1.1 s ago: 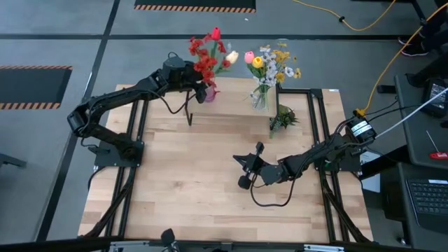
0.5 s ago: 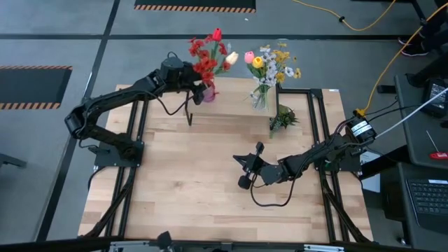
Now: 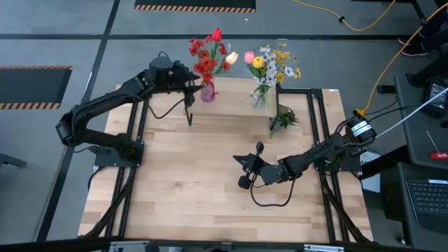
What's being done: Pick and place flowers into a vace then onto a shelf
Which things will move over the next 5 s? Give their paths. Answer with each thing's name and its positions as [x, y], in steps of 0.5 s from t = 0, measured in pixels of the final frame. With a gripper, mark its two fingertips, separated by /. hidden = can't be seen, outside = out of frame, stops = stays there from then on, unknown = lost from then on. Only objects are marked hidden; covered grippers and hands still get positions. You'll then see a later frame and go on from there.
robot's left gripper: [200, 78]/[204, 86] [187, 99]/[188, 104] [177, 119]/[177, 120] [176, 127]/[176, 127] [178, 132]/[178, 132] [178, 129]/[178, 129] stops
robot's right gripper: [234, 157]/[234, 157] [234, 161]/[234, 161] [235, 162]/[235, 162] [231, 150]/[231, 149] [229, 129]/[229, 129] [230, 127]/[230, 127] [258, 132]/[258, 131] [271, 138]/[271, 137] [270, 138]/[271, 138] [271, 149]/[271, 148] [271, 149]/[271, 148]

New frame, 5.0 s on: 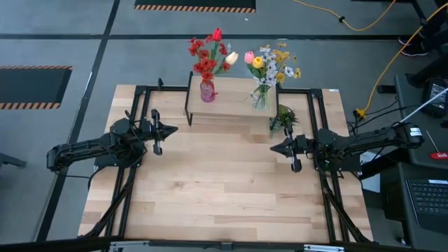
robot's right gripper: [271, 149]/[271, 148] [272, 149]/[272, 149] [281, 155]/[281, 155] stops

